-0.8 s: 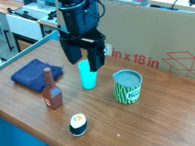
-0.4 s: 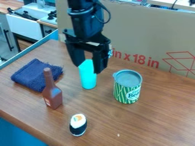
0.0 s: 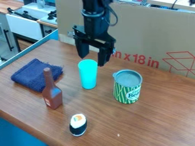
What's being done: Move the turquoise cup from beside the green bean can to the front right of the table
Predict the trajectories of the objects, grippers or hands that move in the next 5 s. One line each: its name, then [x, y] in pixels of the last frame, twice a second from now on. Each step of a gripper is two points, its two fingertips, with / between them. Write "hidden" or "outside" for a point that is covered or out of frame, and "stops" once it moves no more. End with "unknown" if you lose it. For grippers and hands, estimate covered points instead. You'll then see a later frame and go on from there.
turquoise cup: [88, 74] [88, 74] [88, 74] [89, 74] [93, 71] [101, 64] [117, 78] [147, 122] [147, 137] [141, 140] [139, 139]
black robot gripper: [83, 57]/[101, 66] [88, 61]/[103, 70] [89, 67]/[104, 76] [92, 74]/[101, 80] [97, 76]/[102, 79] [104, 69]/[109, 72] [120, 84]/[124, 87] [149, 132]/[153, 136] [149, 145]/[153, 145] [140, 145]/[148, 145] [133, 127]/[149, 142]

